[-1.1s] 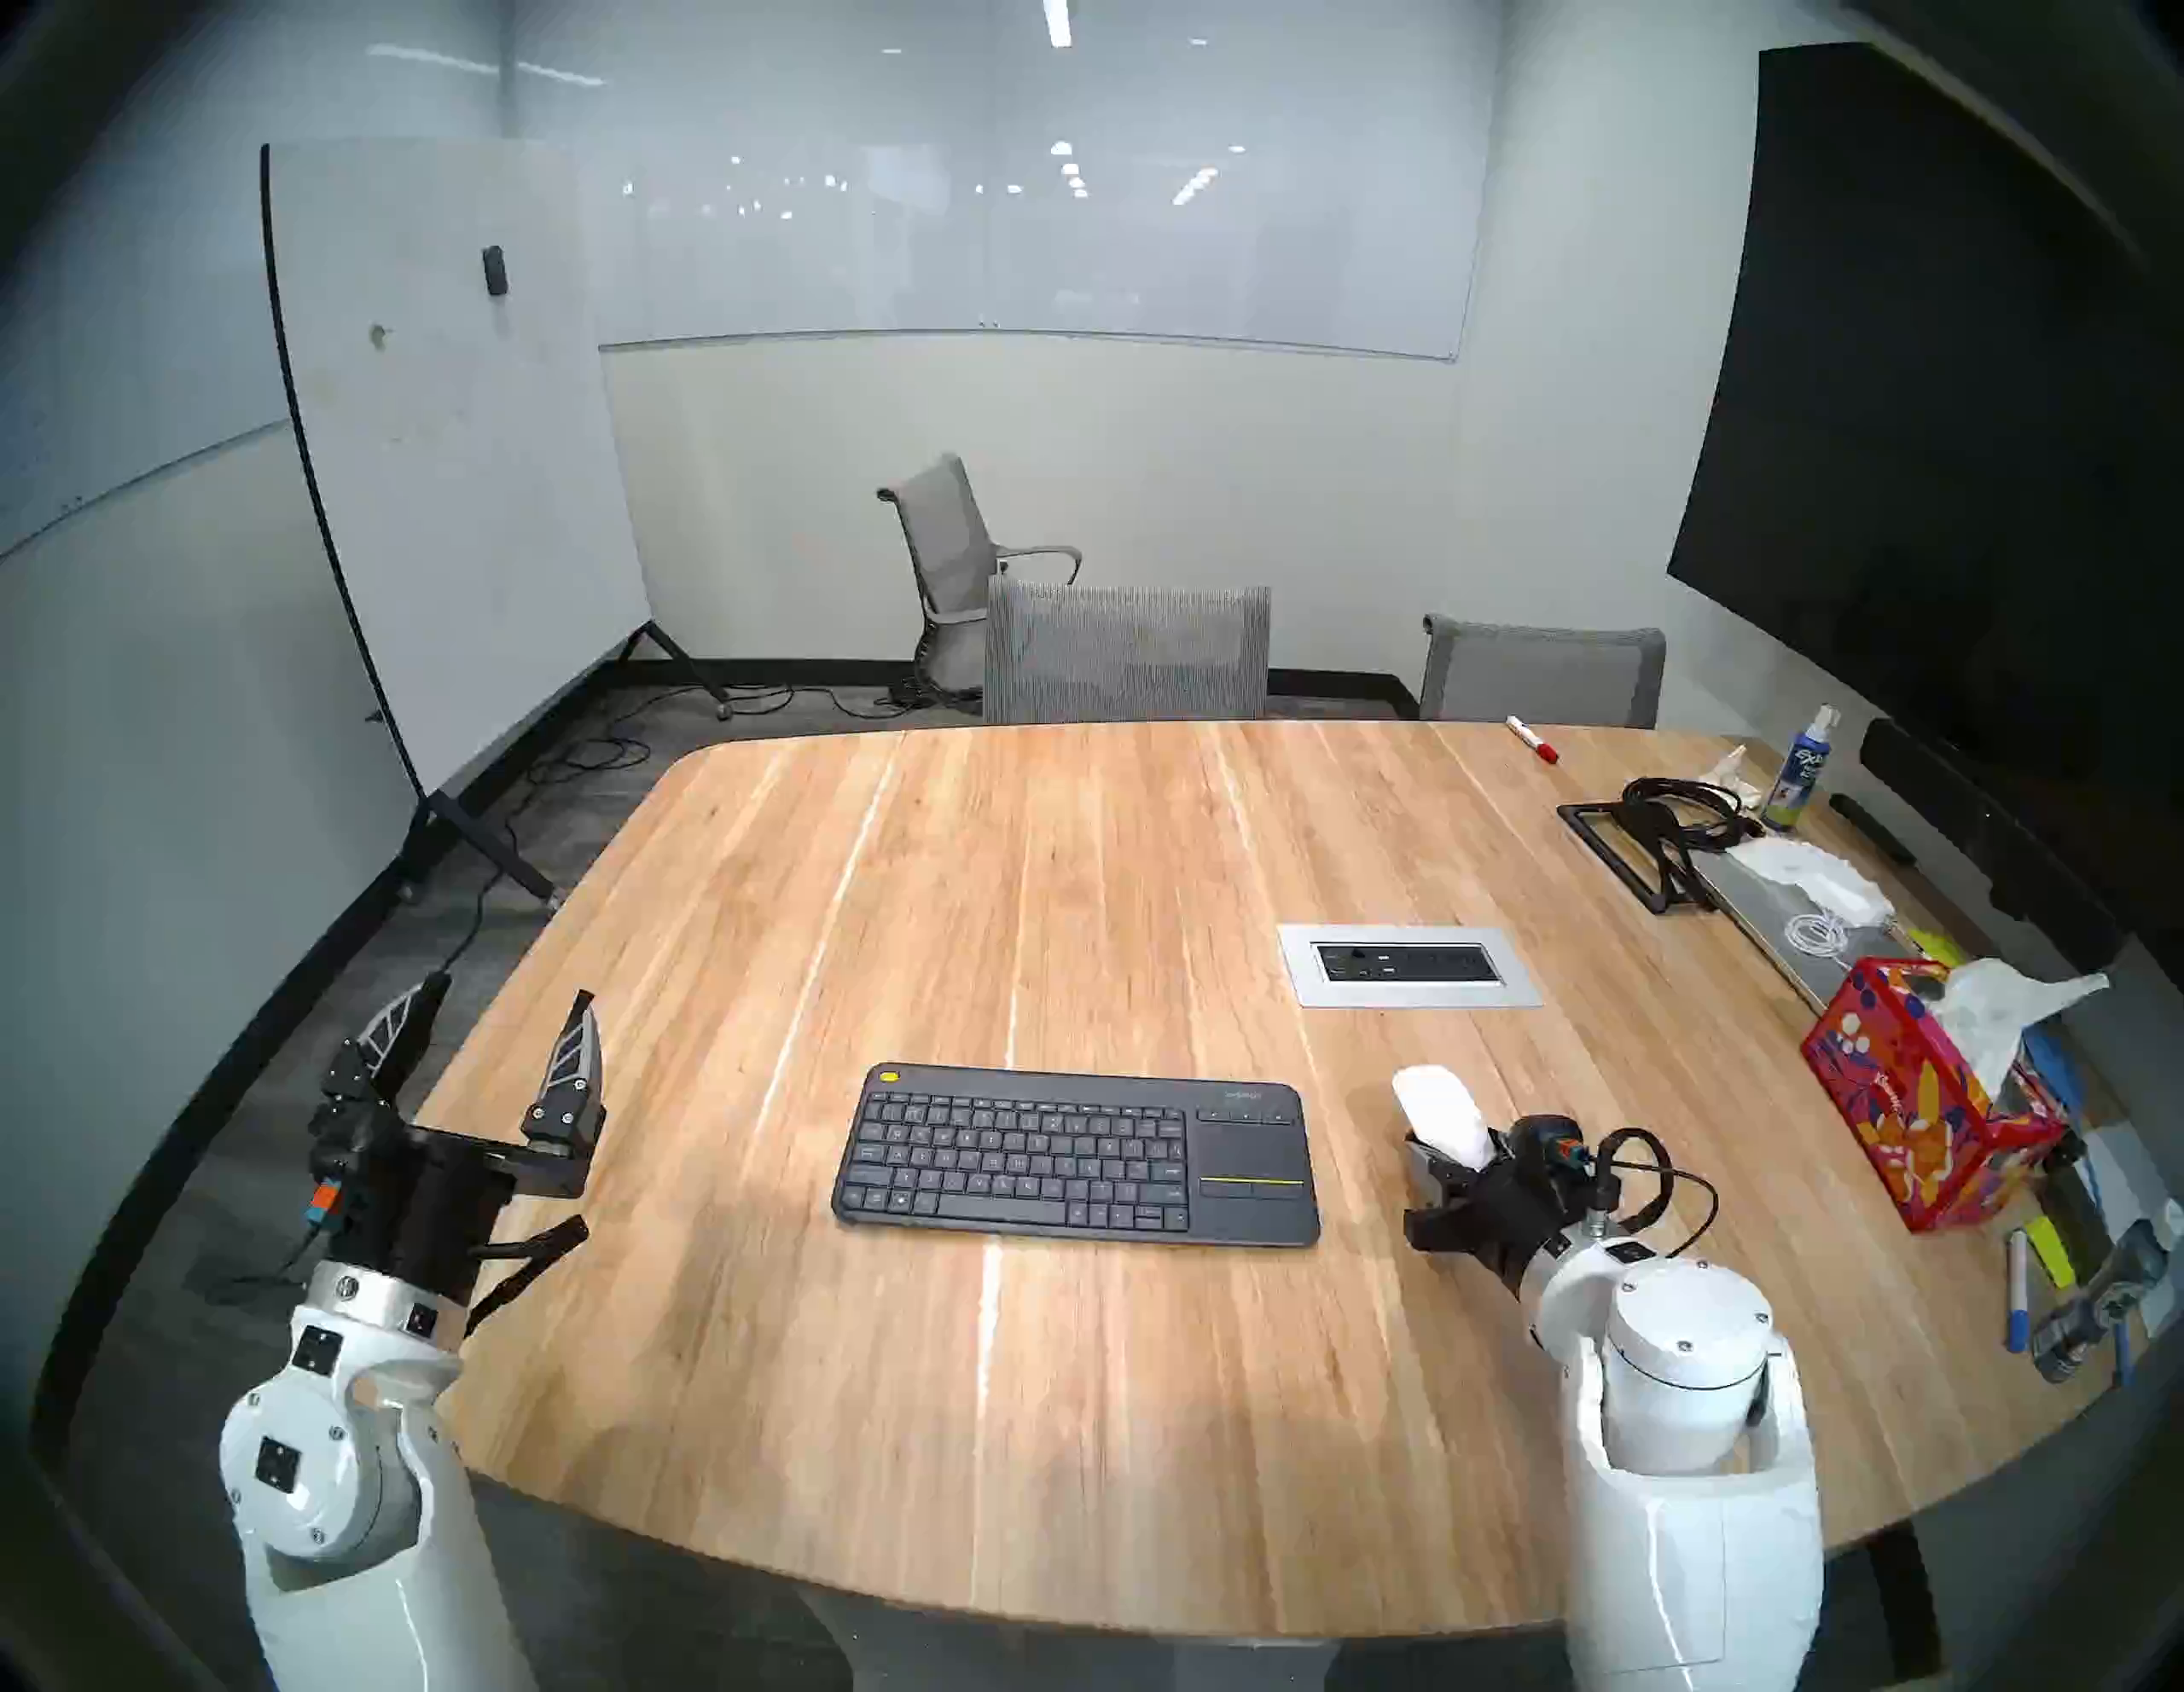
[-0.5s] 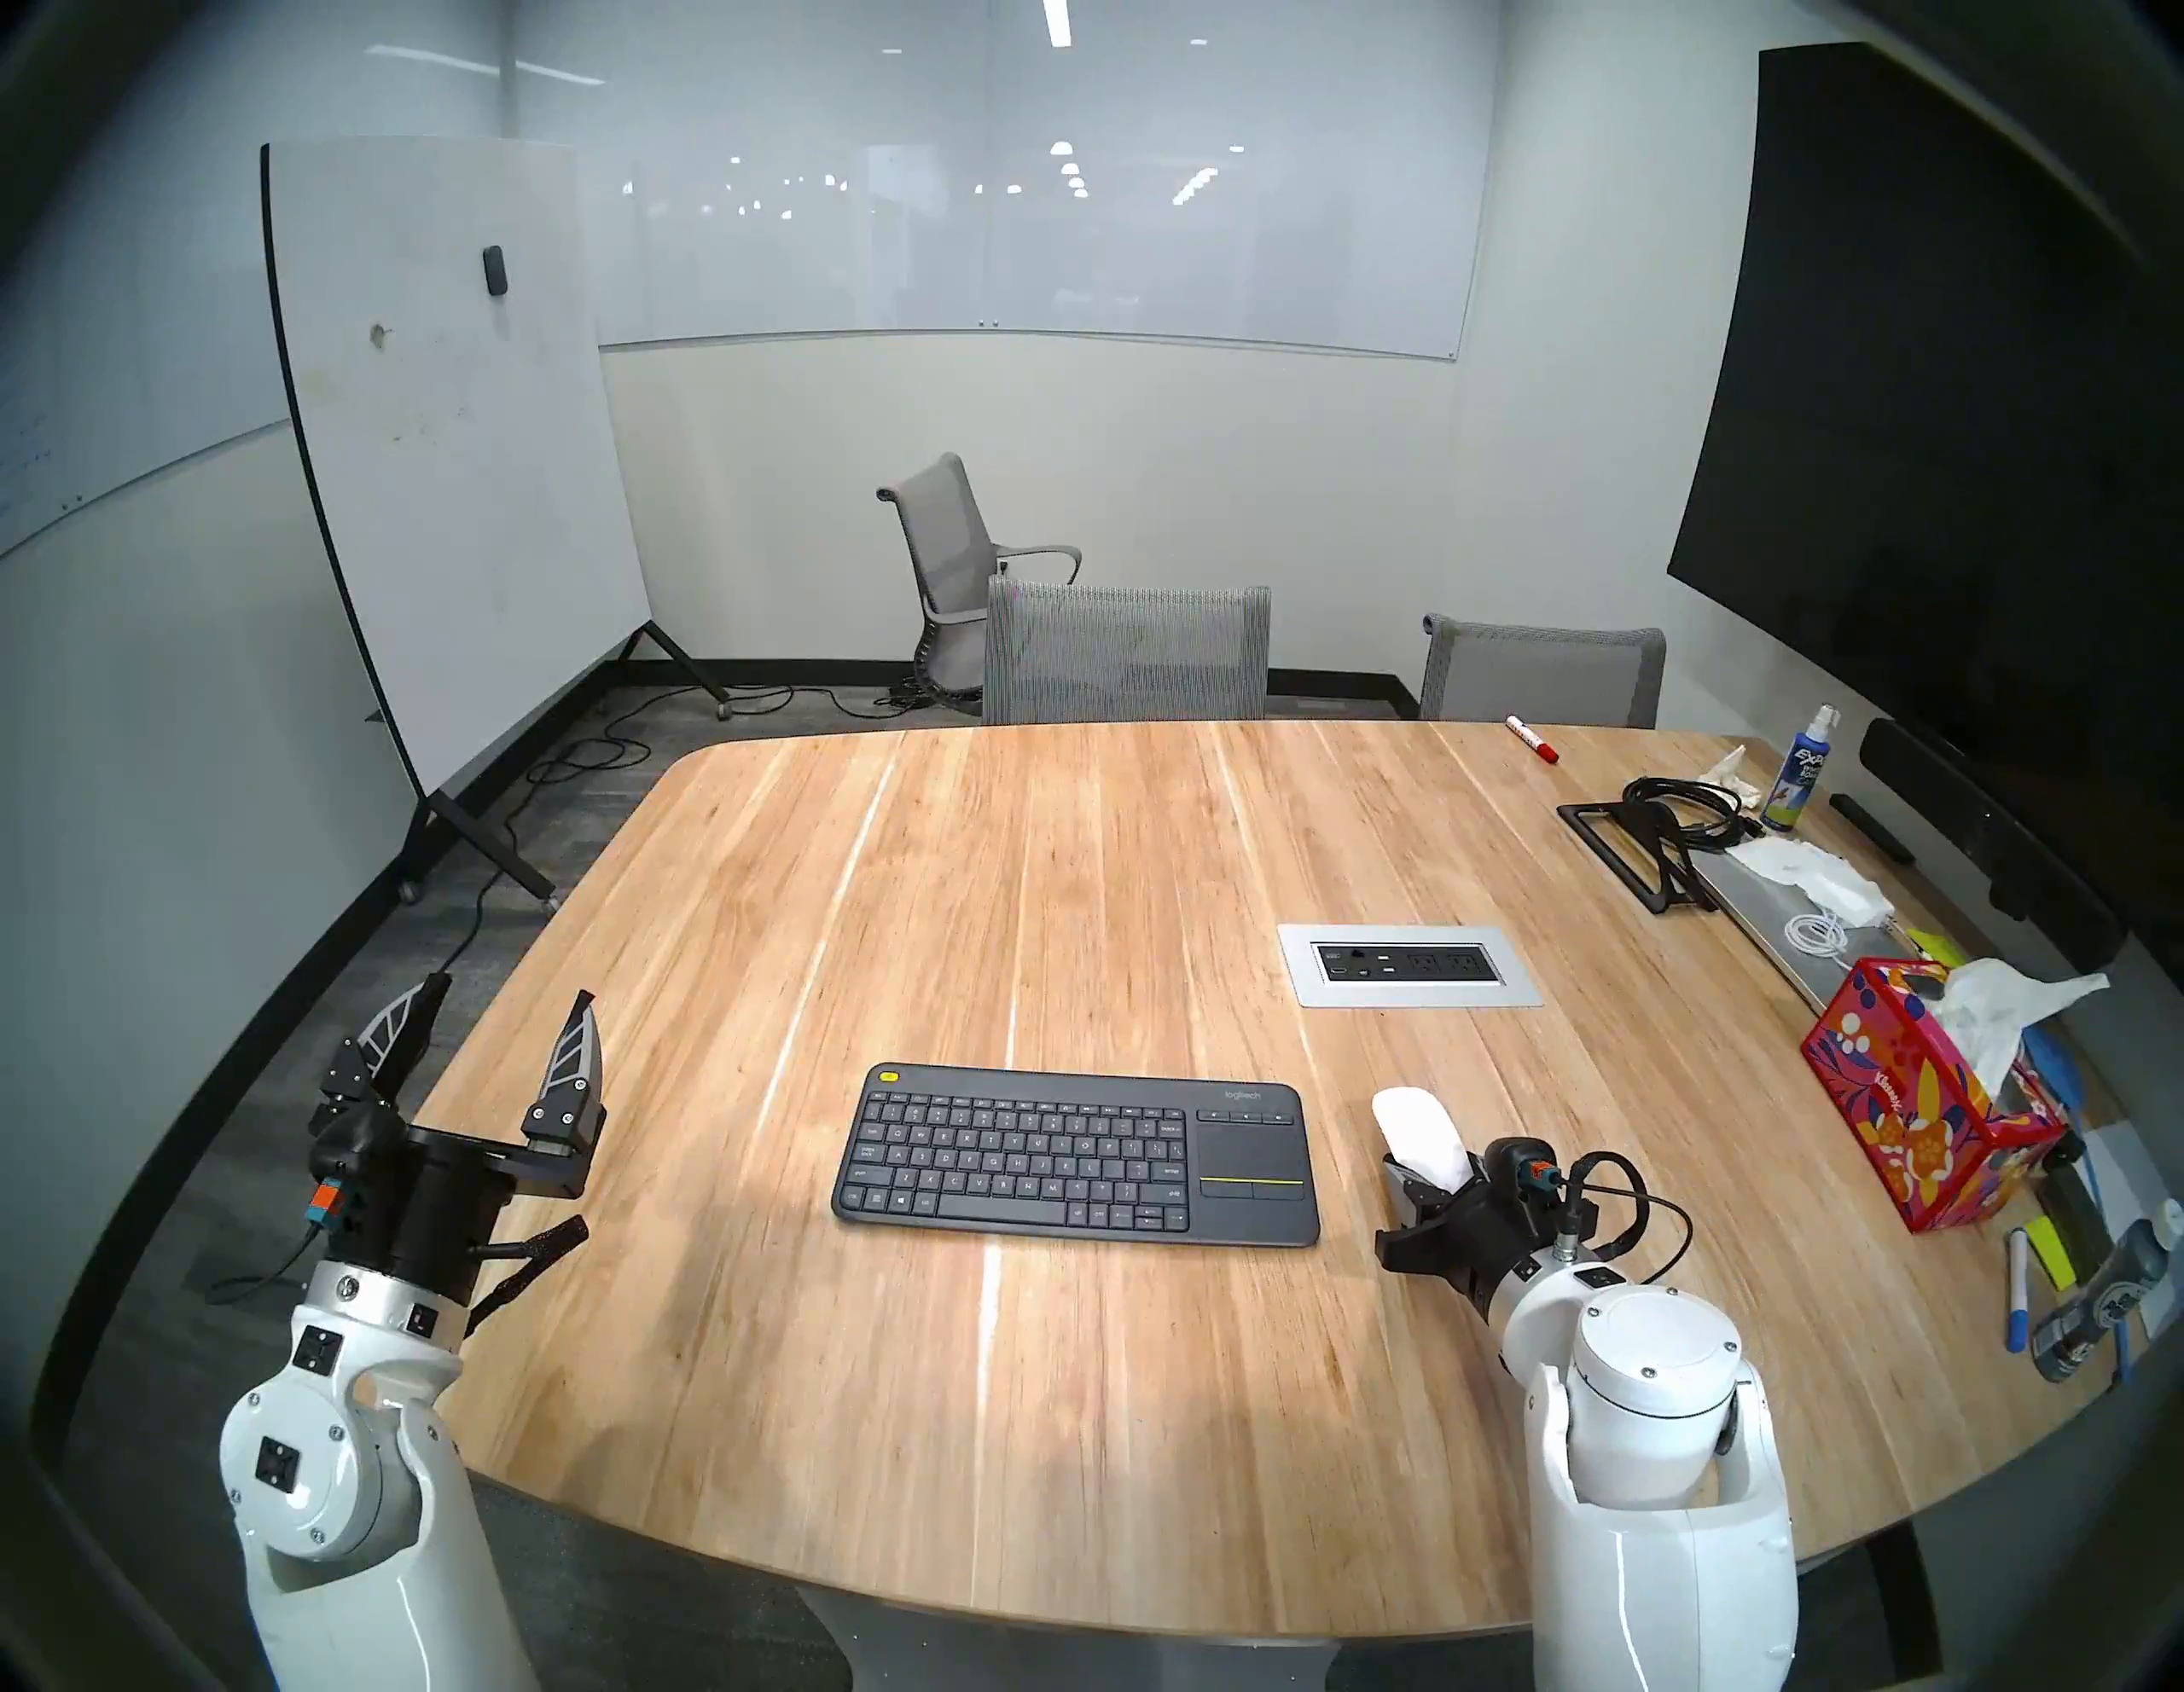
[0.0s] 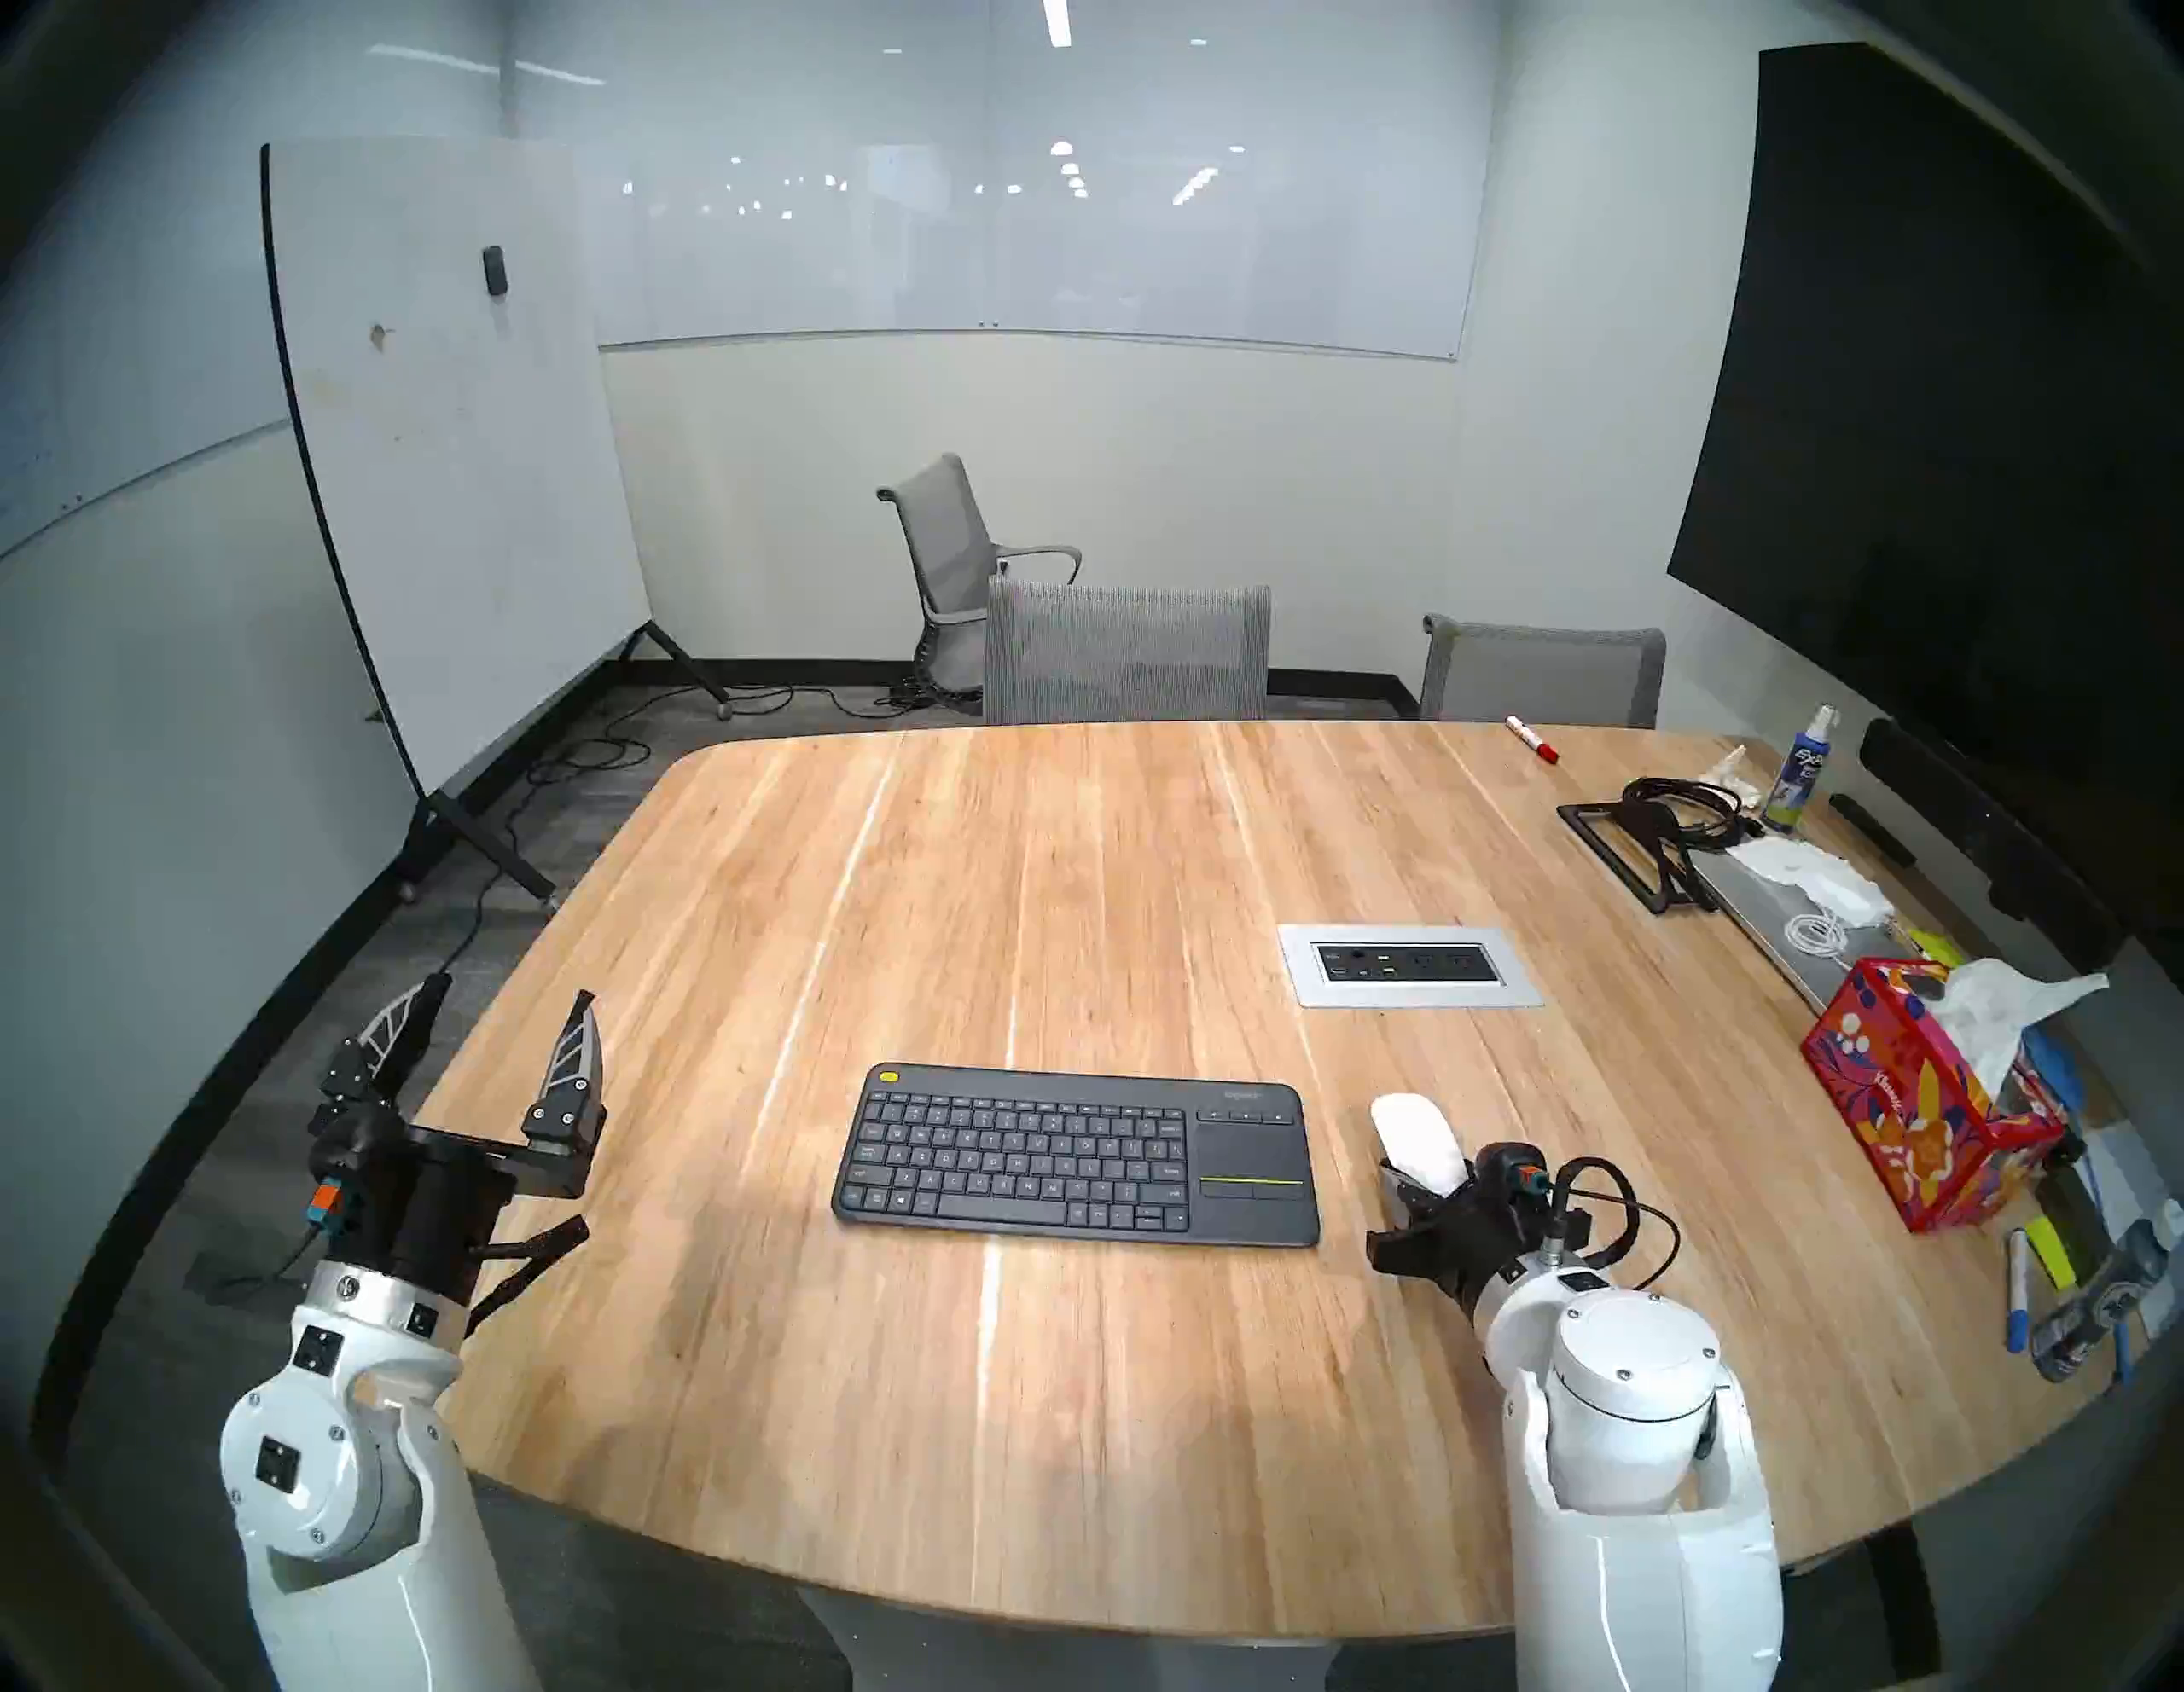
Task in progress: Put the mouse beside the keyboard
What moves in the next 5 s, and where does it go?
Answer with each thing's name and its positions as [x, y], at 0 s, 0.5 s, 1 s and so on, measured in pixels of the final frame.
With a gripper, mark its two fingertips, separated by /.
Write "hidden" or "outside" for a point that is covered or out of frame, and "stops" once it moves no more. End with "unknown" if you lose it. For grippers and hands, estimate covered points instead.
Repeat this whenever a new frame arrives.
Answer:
robot's right gripper: [1440, 1164]/[1395, 1168] [1442, 1180]/[1397, 1182] [1444, 1179]/[1399, 1181] [1457, 1180]/[1386, 1182] [1468, 1177]/[1374, 1179] [1480, 1172]/[1385, 1178] [1495, 1173]/[1401, 1181] [1479, 1166]/[1387, 1177] [1492, 1158]/[1399, 1174] [1516, 1180]/[1422, 1200] [1530, 1212]/[1434, 1238]

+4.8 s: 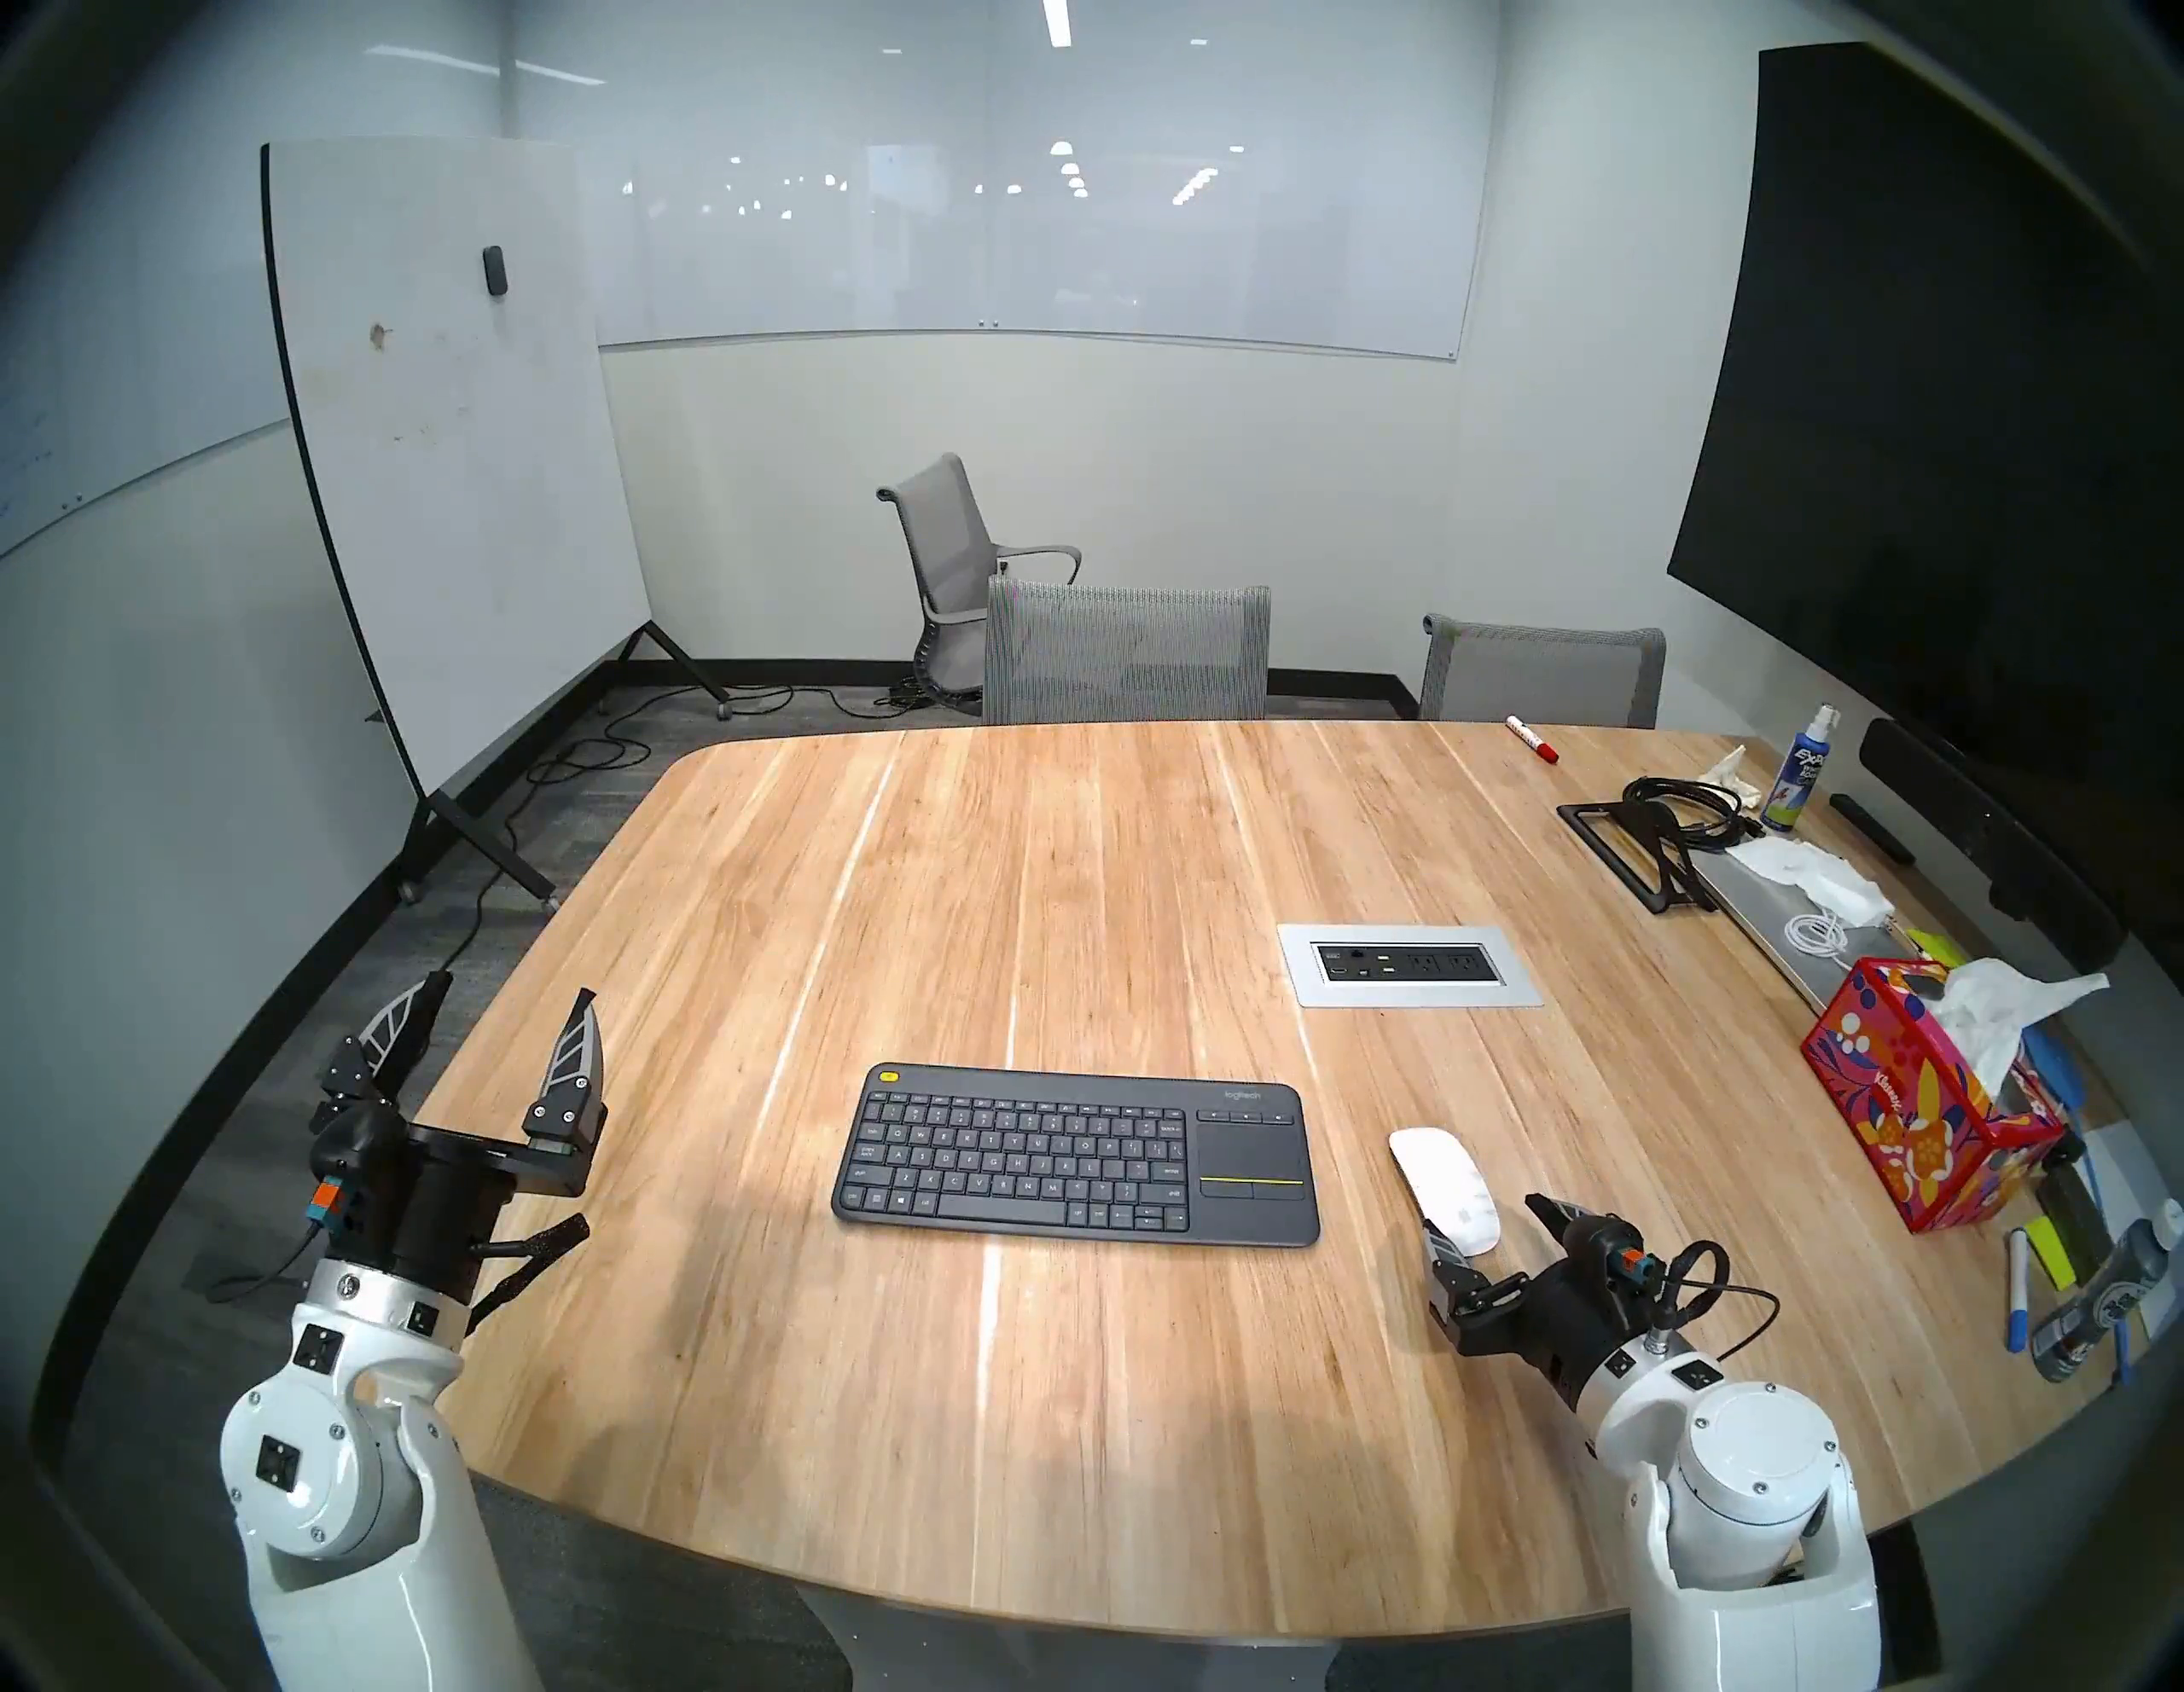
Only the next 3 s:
robot's right gripper: [1521, 1201]/[1426, 1224] [1549, 1213]/[1449, 1238] [1544, 1160]/[1439, 1183] [1496, 1117]/[1387, 1152] [1503, 1123]/[1390, 1162] stops

